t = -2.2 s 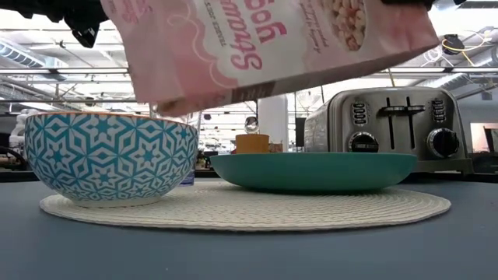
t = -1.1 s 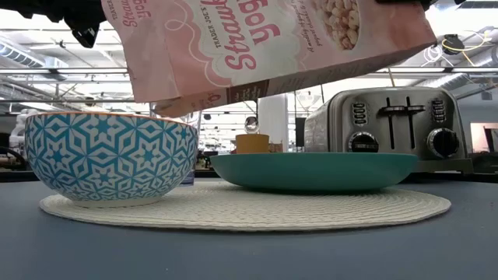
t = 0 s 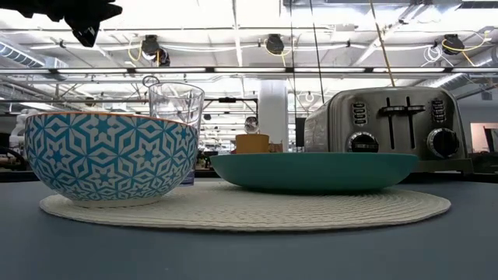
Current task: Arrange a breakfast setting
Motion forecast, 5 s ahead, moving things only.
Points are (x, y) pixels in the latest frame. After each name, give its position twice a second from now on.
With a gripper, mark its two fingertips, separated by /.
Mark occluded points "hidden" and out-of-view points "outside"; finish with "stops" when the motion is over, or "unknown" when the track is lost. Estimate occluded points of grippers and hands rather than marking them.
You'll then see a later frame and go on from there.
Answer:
robot's left gripper: (122, 12)/(115, 0) outside outside (156, 12)/outside (174, 12)/outside outside outside outside outside outside outside

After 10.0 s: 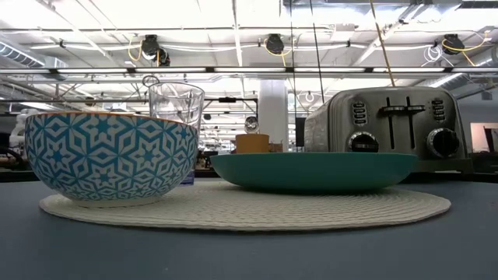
pink strawberry yogurt cereal bag: hidden hidden (195, 2) (167, 22) (150, 59) (137, 88) (133, 100) (132, 103) (131, 104) stops
robot's left gripper: outside outside outside (137, 5)/outside (130, 67)/(137, 64) (116, 89)/(125, 88) (111, 107)/(121, 106) (110, 111)/(121, 111) (109, 112)/(122, 110) (102, 112)/(124, 109) (88, 107)/(113, 105)

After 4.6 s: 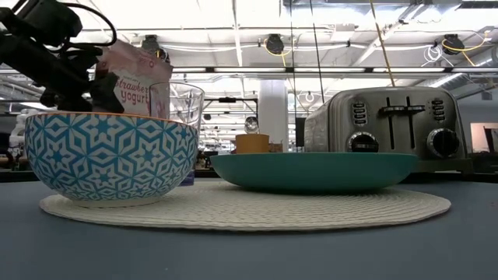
robot's left gripper: (102, 112)/(125, 109) (88, 106)/(112, 103) (99, 105)/(118, 98) (83, 118)/(107, 109) (86, 124)/(106, 109) (117, 93)/(125, 68) (126, 75)/(126, 43) (139, 74)/(140, 44) stops
robot's right gripper: outside outside outside outside outside outside outside outside (363, 2)/(379, 9) (374, 33)/(391, 35) (374, 70)/(391, 70)

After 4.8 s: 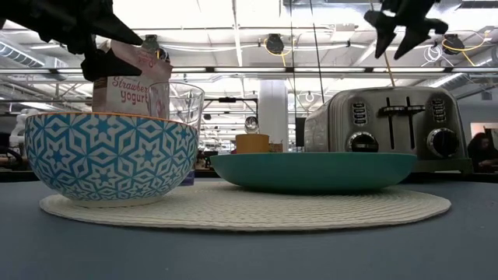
robot's right gripper: (375, 57)/(392, 58) (380, 83)/(397, 81) (384, 93)/(400, 89) (385, 100)/(400, 96) (387, 100)/(397, 97) (387, 100)/(397, 97) (383, 99)/(394, 97) (381, 98)/(392, 96) (384, 100)/(394, 98) (387, 100)/(391, 99) (388, 100)/(390, 100)

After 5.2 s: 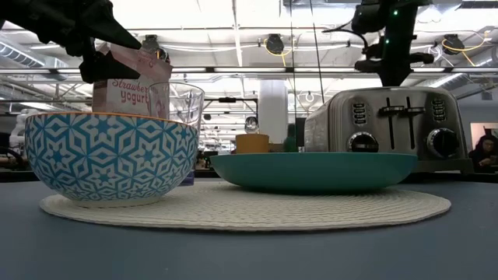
robot's right gripper: (386, 96)/(387, 96) (395, 74)/(395, 74) (389, 75)/(392, 75) (383, 81)/(397, 80) (385, 89)/(399, 87) (385, 93)/(399, 91) (384, 96)/(398, 94) (389, 99)/(400, 97) (390, 100)/(401, 98) (392, 99)/(399, 98) (387, 92)/(394, 92)

